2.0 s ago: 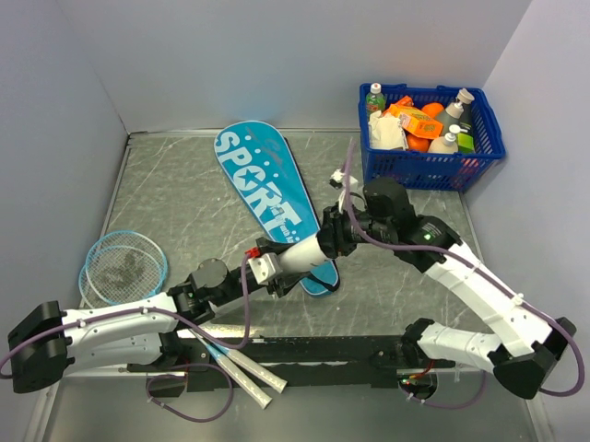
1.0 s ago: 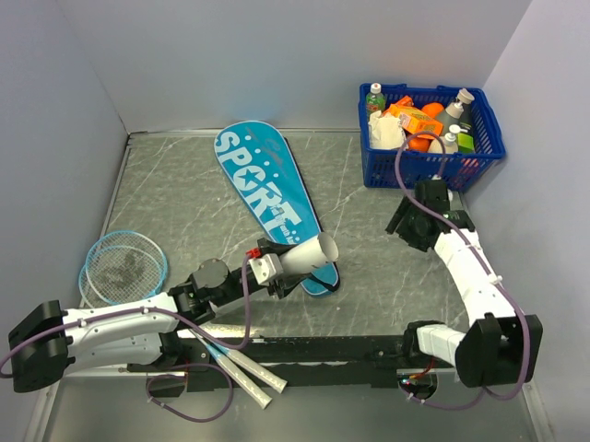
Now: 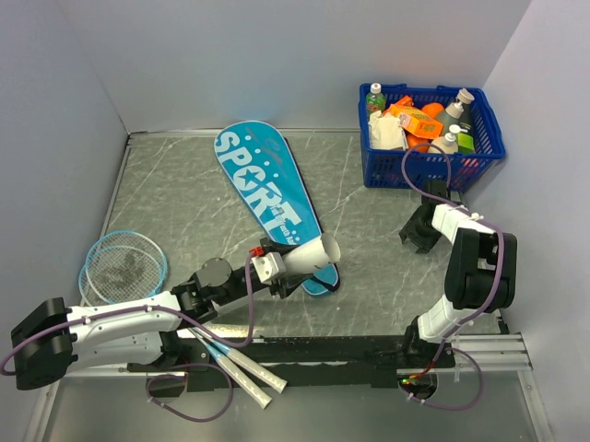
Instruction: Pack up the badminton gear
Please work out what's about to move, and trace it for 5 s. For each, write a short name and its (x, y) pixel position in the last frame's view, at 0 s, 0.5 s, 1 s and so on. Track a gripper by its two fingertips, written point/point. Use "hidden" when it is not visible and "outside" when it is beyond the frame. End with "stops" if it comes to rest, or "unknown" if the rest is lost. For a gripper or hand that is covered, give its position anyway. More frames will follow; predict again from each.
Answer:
clear plastic tube lid: hidden hidden hidden hidden hidden (357, 238) (348, 251) (339, 263) stops
robot's left gripper: (302, 249)/(313, 273) (303, 249)/(313, 273) (303, 249)/(313, 273) (303, 249)/(314, 273) (308, 255)/(317, 280) (314, 264)/(320, 290) stops
robot's right gripper: (405, 242)/(417, 251) (410, 245)/(413, 247) (409, 244)/(409, 244) (395, 213)/(395, 213) (362, 218)/(362, 218) (353, 247)/(353, 247) (345, 264)/(345, 264) (338, 269)/(338, 269) stops

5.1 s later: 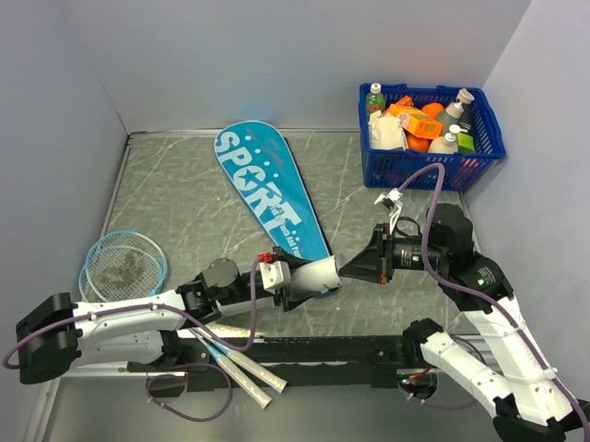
white shuttlecock tube: (273, 288) (273, 288) (273, 288) (273, 288) (273, 289) (272, 288) (272, 287) (272, 289) (273, 291) (270, 280) (250, 195)
clear plastic tube lid: (339, 266) (338, 266) (338, 267) (338, 268) (338, 270) (337, 267) (336, 266) (337, 270) (338, 272) (331, 257) (280, 144)
robot's left gripper: (315, 265)/(321, 291) (315, 266)/(321, 292) (315, 266)/(321, 292) (315, 267)/(321, 293) (316, 268)/(322, 294) (314, 265)/(321, 291) (310, 263)/(317, 289) (308, 266)/(315, 292) (310, 269)/(317, 295) (308, 263)/(316, 288) (274, 171)/(292, 188)
robot's right gripper: (338, 270)/(338, 270) (337, 270)/(337, 270) (336, 271)/(336, 271) (336, 273)/(336, 273) (332, 277)/(333, 275) (328, 273)/(331, 270) (323, 256)/(327, 253) (329, 256)/(333, 254) (337, 262)/(339, 261) (332, 262)/(332, 262) (337, 229)/(337, 229)

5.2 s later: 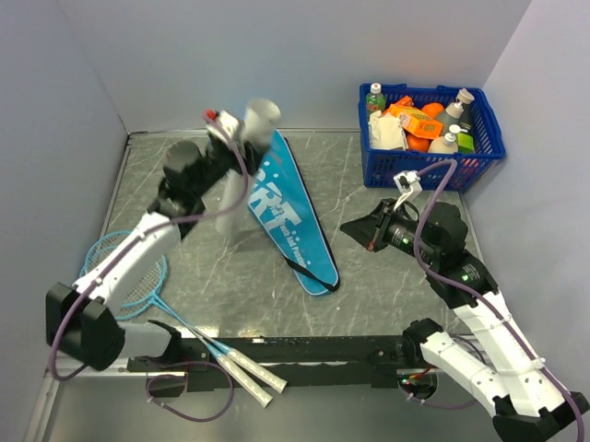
white shuttlecock tube: (244, 168) (186, 142) (166, 171) (163, 177) (166, 183) stops
clear plastic tube lid: (265, 109) (203, 76) (185, 108) (181, 121) (191, 133) stops
robot's left gripper: (250, 131)/(270, 145) (186, 97)/(207, 105) (163, 131)/(182, 135) (157, 134)/(184, 139) (148, 122)/(177, 121) (153, 101)/(187, 104) (181, 169)/(208, 181) (191, 178)/(216, 191) stops
robot's right gripper: (341, 225)/(341, 225) (334, 241)/(334, 241) (325, 245)/(325, 245) (306, 253)/(312, 252) (278, 256)/(285, 251) (233, 299)/(243, 286) (213, 321)/(222, 308) (196, 328)/(205, 319) (194, 334)/(202, 327) (190, 341)/(197, 337) (194, 342)/(196, 342)

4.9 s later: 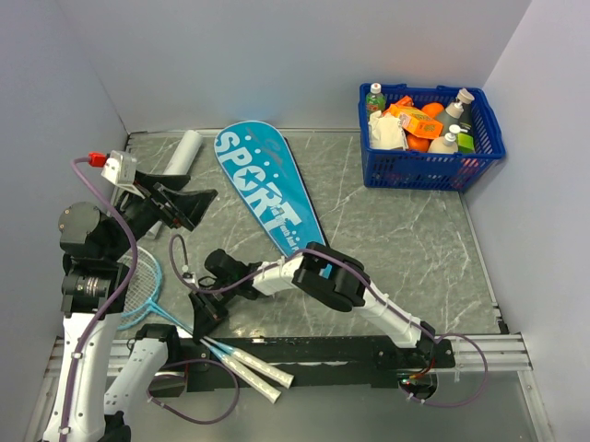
blue badminton racket: (168, 308) (175, 307) (175, 283) (219, 221) (271, 179) (293, 190) (316, 200) (335, 209) stops
blue badminton racket: (163, 320) (170, 318) (170, 291) (210, 229) (246, 253) stops
robot's left gripper: (189, 176)/(215, 188) (187, 174)/(214, 187) (178, 168)/(207, 183) (180, 167)/(208, 182) (195, 169)/(220, 178) (202, 174)/(226, 183) (208, 191)/(231, 199) (205, 194)/(229, 201) (186, 196)/(214, 194) (181, 197)/(209, 193) (179, 197)/(208, 193)
robot's right gripper: (195, 342)/(196, 342) (202, 337)/(203, 338) (206, 310)/(206, 310) (245, 250)/(245, 251) (294, 218)/(294, 218) (335, 229)/(336, 229) (348, 232)/(356, 235) (324, 223)/(339, 221) (278, 263)/(290, 252) (263, 268)/(274, 256) (264, 274)/(271, 266)

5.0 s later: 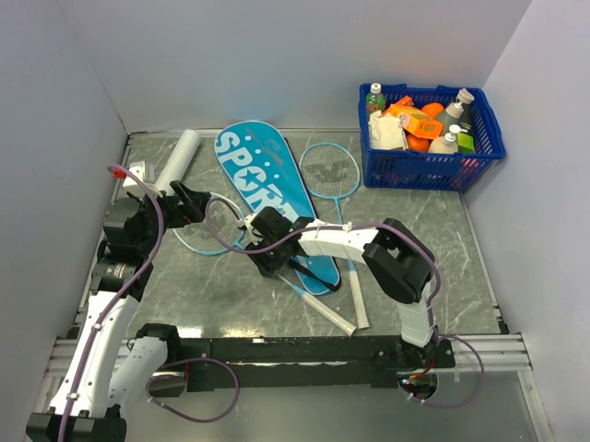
blue badminton racket: (246, 253) (247, 252) (254, 243) (286, 194) (338, 189) (339, 197) stops
blue SPORT racket bag: (273, 199) (273, 199) (273, 199) (273, 199) (273, 199) (273, 199) (273, 199) (268, 204) (260, 211) (253, 218) (246, 220)
robot's left gripper: (179, 197)/(208, 193) (177, 198)/(206, 194) (171, 199)/(200, 194) (172, 199)/(201, 194) (181, 200)/(209, 196) (190, 205)/(216, 197) (201, 214)/(223, 201) (215, 215)/(237, 201) (222, 195)/(244, 183) (225, 185)/(247, 174) (215, 176)/(238, 166)
robot's right gripper: (263, 275)/(272, 265) (270, 269)/(270, 269) (271, 263)/(271, 263) (306, 221)/(306, 221) (350, 212)/(350, 212) (349, 218)/(354, 217) (334, 205)/(351, 202) (316, 224)/(331, 221) (309, 244)/(323, 243) (270, 278)/(283, 275) (235, 280)/(250, 276)

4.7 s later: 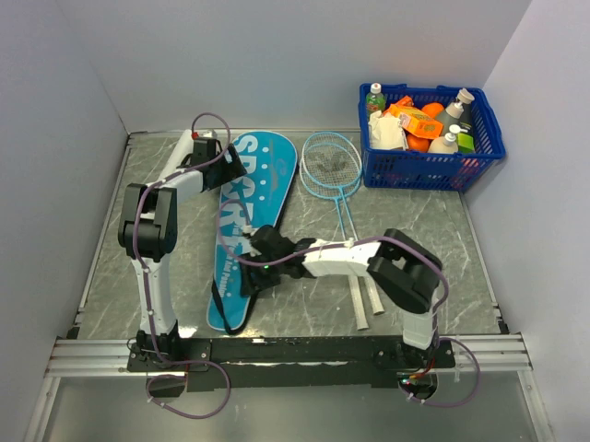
blue badminton racket: (339, 200) (339, 200) (339, 200) (339, 200) (339, 200) (339, 200) (339, 200) (339, 200) (339, 200) (338, 197) (337, 188)
blue SPORT racket bag: (250, 220) (244, 220) (244, 220) (244, 220) (244, 220) (244, 220) (249, 215) (254, 210) (257, 207) stops
robot's left gripper: (223, 182)/(245, 172) (209, 163)/(234, 154) (230, 224)/(261, 226) (240, 257)/(271, 264) (232, 265)/(260, 270) (242, 267)/(243, 267) (243, 254)/(243, 254) (250, 241)/(250, 241) (253, 231)/(253, 231) stops
robot's right gripper: (242, 293)/(255, 289) (244, 262)/(261, 256) (308, 247)/(327, 243) (320, 253)/(339, 249) (317, 258)/(335, 254) (314, 259)/(331, 255) (325, 243)/(345, 242) (343, 217)/(361, 218) (346, 226)/(361, 228) (347, 222)/(347, 222) (347, 214)/(347, 214)

